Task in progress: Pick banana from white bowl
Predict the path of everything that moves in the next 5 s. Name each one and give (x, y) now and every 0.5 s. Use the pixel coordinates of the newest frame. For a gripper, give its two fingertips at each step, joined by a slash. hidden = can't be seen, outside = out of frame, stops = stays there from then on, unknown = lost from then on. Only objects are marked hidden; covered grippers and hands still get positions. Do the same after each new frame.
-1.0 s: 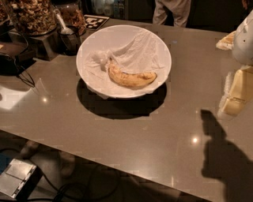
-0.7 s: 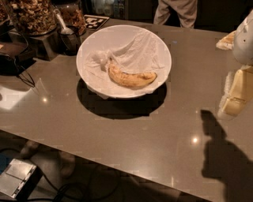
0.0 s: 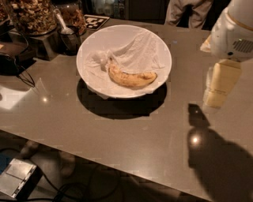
robot gripper: (208, 111)/(201, 49) (190, 102)/(183, 47) (182, 97)/(176, 45) (161, 89)/(161, 43) (137, 79)/(141, 41) (134, 81)/(138, 46) (131, 82)/(135, 50) (128, 86)/(133, 56) (128, 93)/(133, 63) (129, 89)/(132, 71) (131, 86)/(133, 73)

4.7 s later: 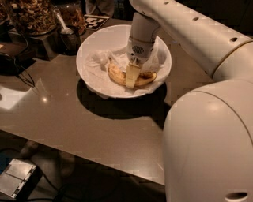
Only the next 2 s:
spotted yellow banana: (130, 77) (131, 75) (132, 72) (134, 71) (137, 73)
robot gripper: (130, 88)/(132, 74) (131, 86)/(134, 72) (133, 84)/(135, 70) (136, 84)/(139, 69) (141, 88)/(143, 72)

